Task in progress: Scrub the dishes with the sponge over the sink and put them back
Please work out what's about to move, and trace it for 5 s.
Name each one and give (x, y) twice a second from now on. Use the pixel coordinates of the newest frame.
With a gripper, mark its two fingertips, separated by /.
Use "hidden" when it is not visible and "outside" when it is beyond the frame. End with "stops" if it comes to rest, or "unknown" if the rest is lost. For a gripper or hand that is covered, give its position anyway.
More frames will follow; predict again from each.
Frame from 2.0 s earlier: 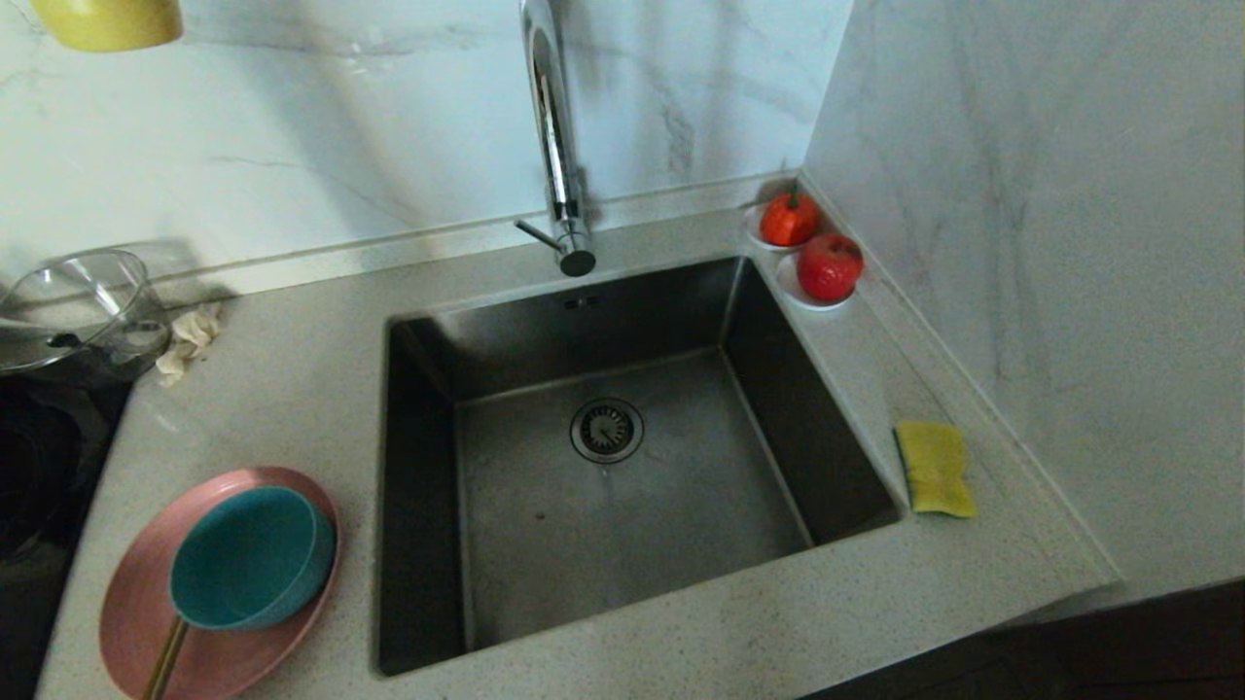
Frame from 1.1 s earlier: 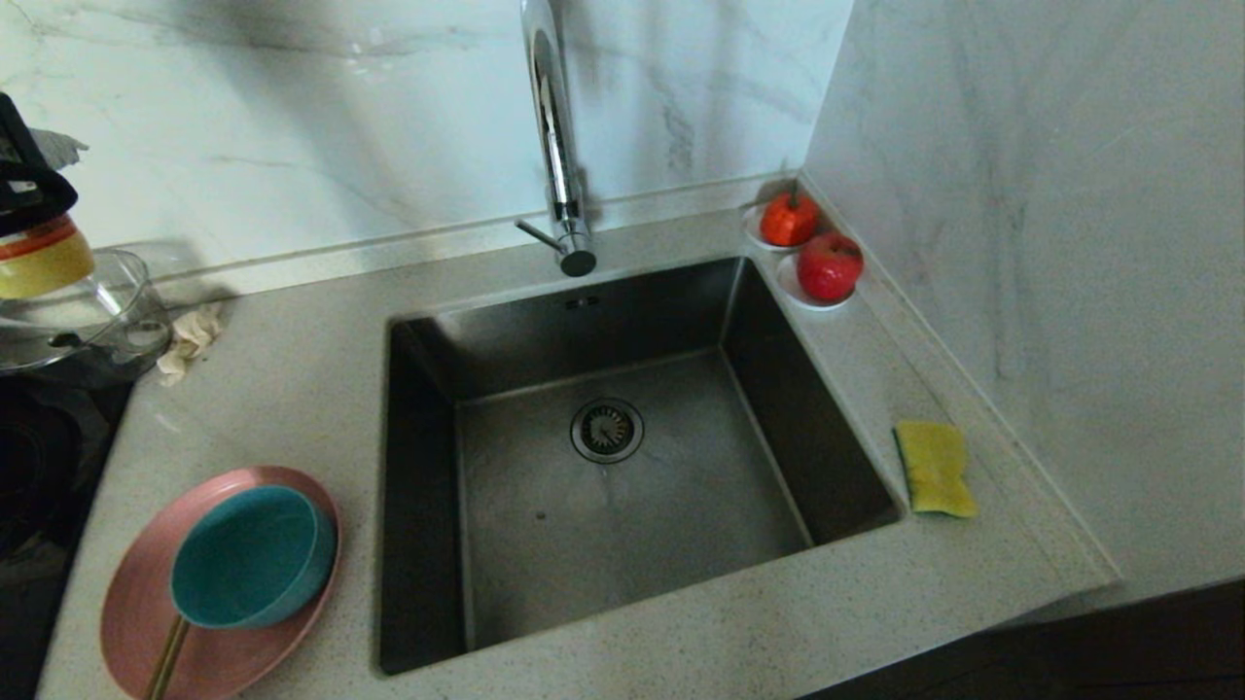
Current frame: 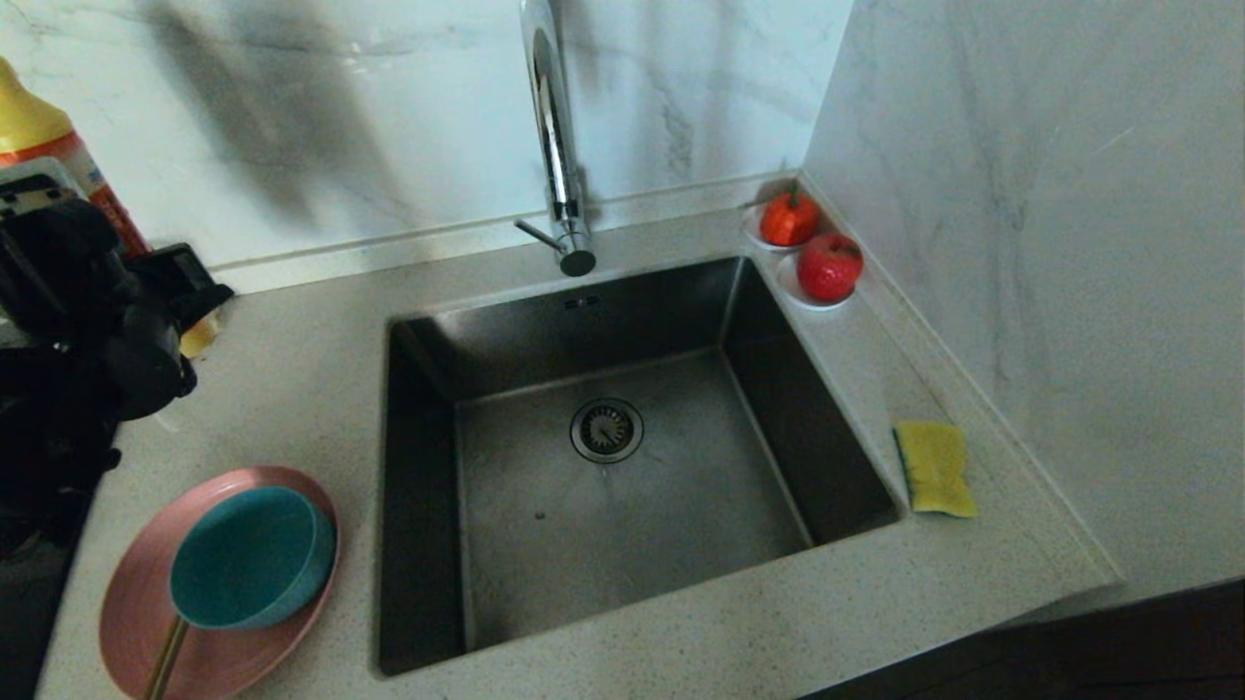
orange dish soap bottle with yellow cap: (99, 216) (127, 245) (154, 274) (168, 274) (178, 257) (201, 252) (213, 243) stops
robot's left gripper: (93, 271)/(161, 252) (133, 324)/(192, 304) (149, 334)/(204, 314) (164, 319)/(215, 298) (163, 293)/(211, 271) (209, 288)/(252, 267) (219, 277)/(261, 256) (215, 275)/(256, 255) (200, 279)/(267, 245) (148, 248)/(238, 207) outside/(120, 109)

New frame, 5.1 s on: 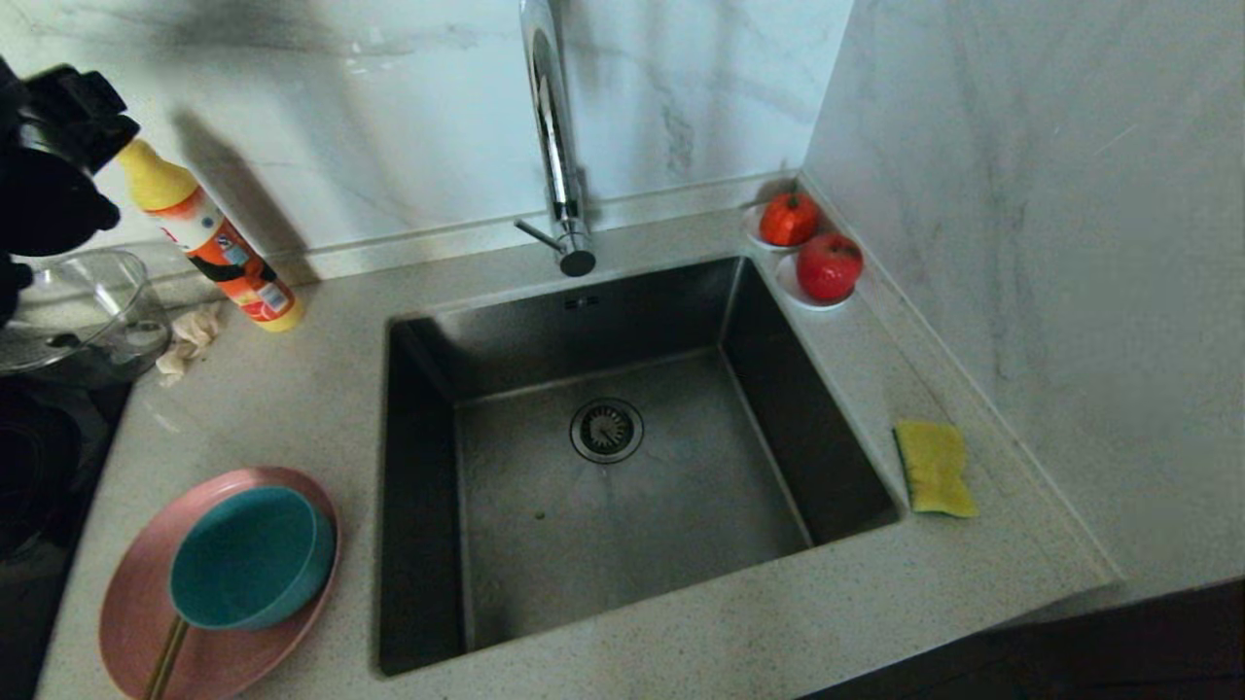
robot's left gripper: outside/(75, 78) outside outside outside (14, 632)/(16, 632) (256, 521)/(257, 521) (413, 358)/(414, 357) (463, 305)/(464, 304) (479, 272)/(480, 271) (495, 255)/(496, 254) (496, 221)/(497, 220)

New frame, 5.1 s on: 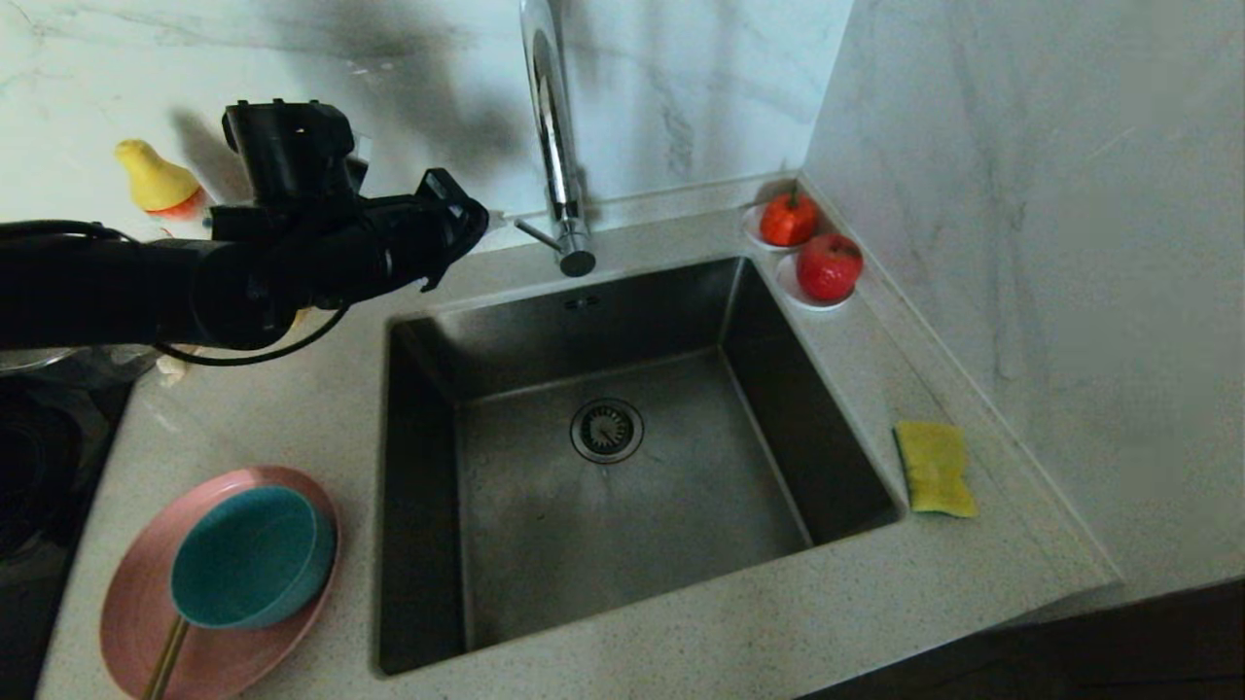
robot's left gripper: (497, 219)/(498, 218) (508, 215)/(509, 214) (516, 212)/(516, 211) (523, 210)/(524, 209) (525, 209)/(526, 208) (529, 221)/(529, 220) (527, 220)/(528, 219) (539, 230)/(539, 229) (492, 211)/(493, 210) (376, 188)/(377, 187) (129, 281)/(131, 280)

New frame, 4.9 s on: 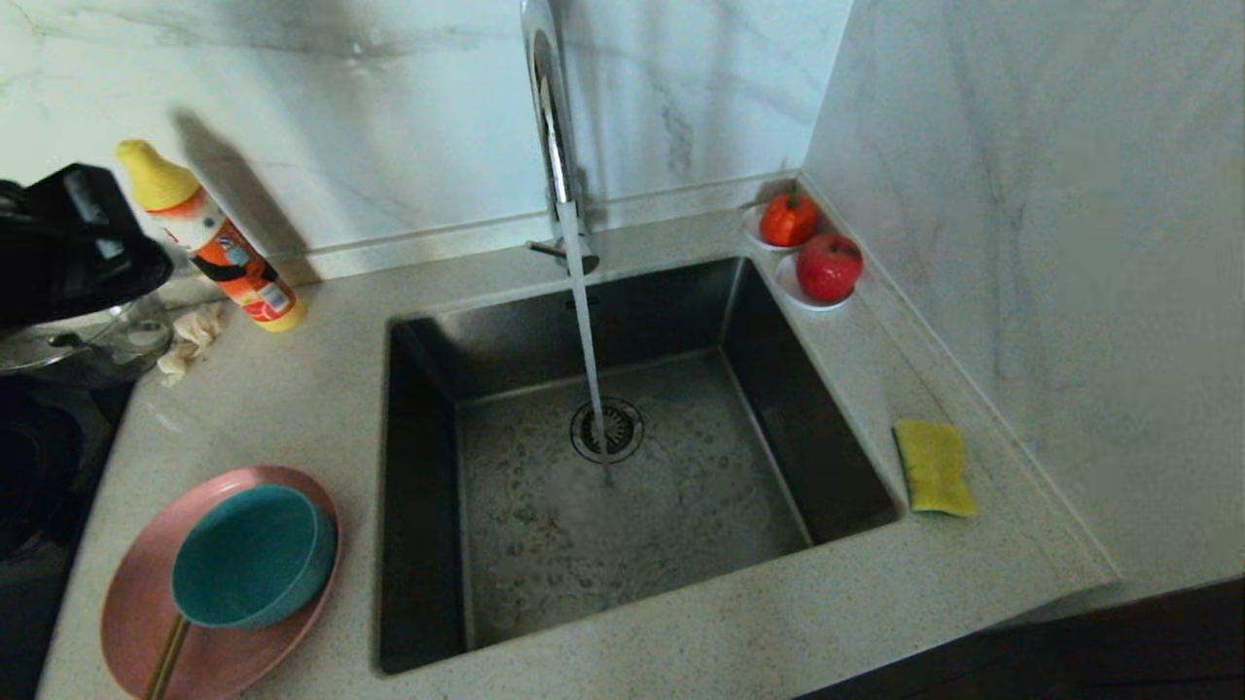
robot's left gripper: (171, 257)/(173, 257) outside outside (31, 685)/(34, 684) outside outside outside outside outside outside outside/(243, 689)

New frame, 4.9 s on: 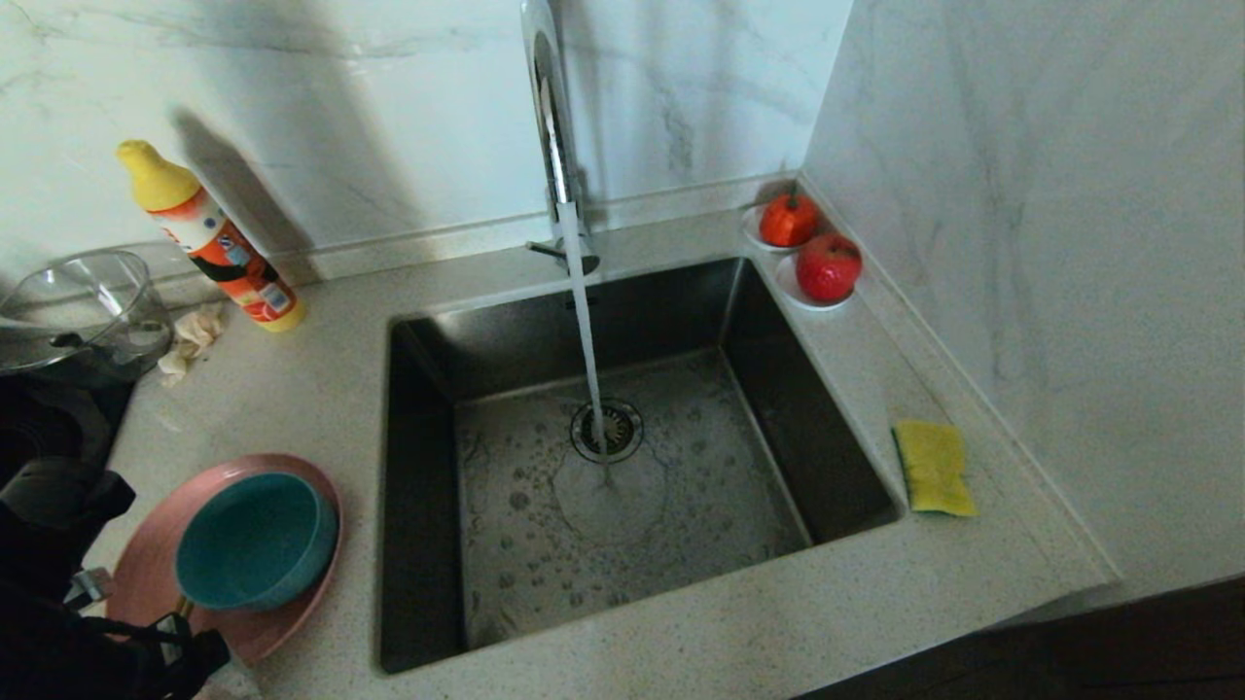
pink plate: (222, 568) (222, 559) (222, 550) (224, 551) (230, 531) stops
teal bowl: (257, 542) (255, 535) (253, 527) (253, 524) (261, 507) stops
pair of wooden chopsticks: (181, 614) (178, 606) (175, 597) (177, 595) (179, 576) stops
robot's left gripper: outside/(244, 696) outside/(228, 671) outside/(216, 662) outside/(192, 669) outside/(218, 643) outside/(204, 643) (20, 688)/(149, 669) (49, 682)/(166, 670) (64, 676)/(177, 664) (91, 664)/(199, 656) (97, 659)/(204, 648)

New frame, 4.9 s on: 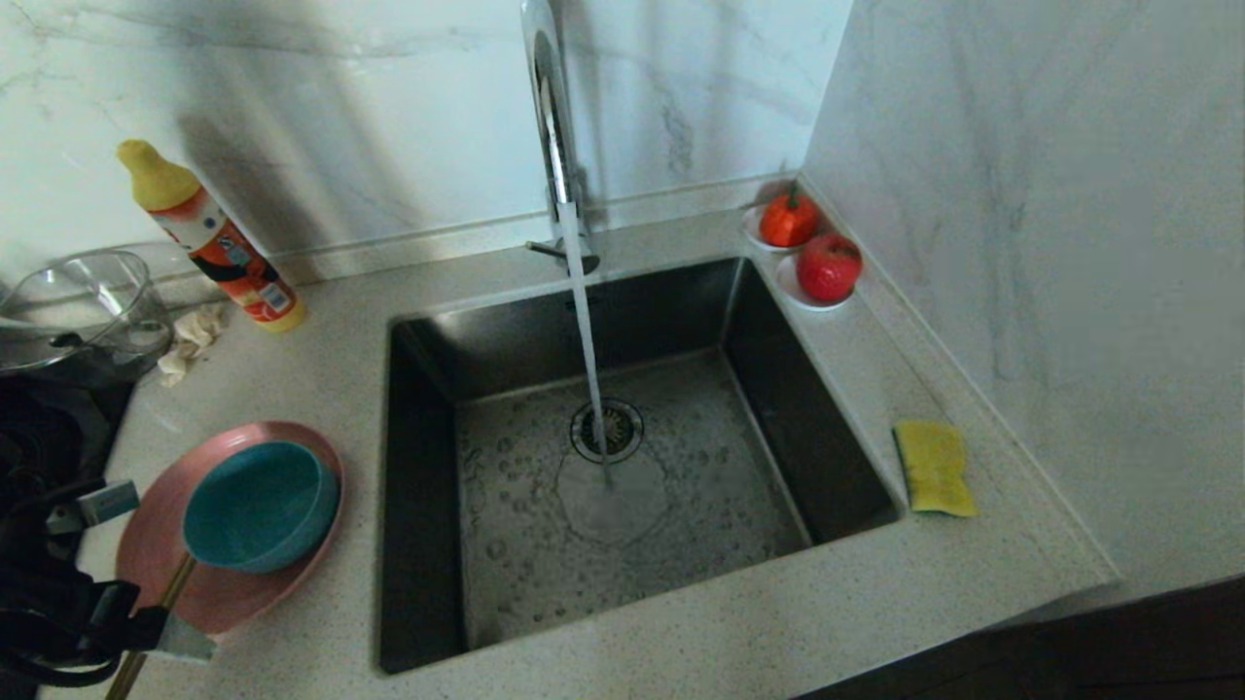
pair of wooden chopsticks: (179, 576) (179, 576) (177, 572) (184, 570) (183, 570) (150, 561) (107, 541) (75, 491) (55, 362) (123, 259) (265, 257)
robot's left gripper: (96, 661)/(203, 651) (101, 653)/(207, 643) (118, 649)/(205, 640) (164, 641)/(173, 640) (160, 643)/(170, 642) (134, 630)/(144, 629) (91, 622)/(102, 621) (61, 578)/(74, 577) (63, 455)/(74, 454) (146, 352)/(152, 352) (293, 366)/(297, 366)

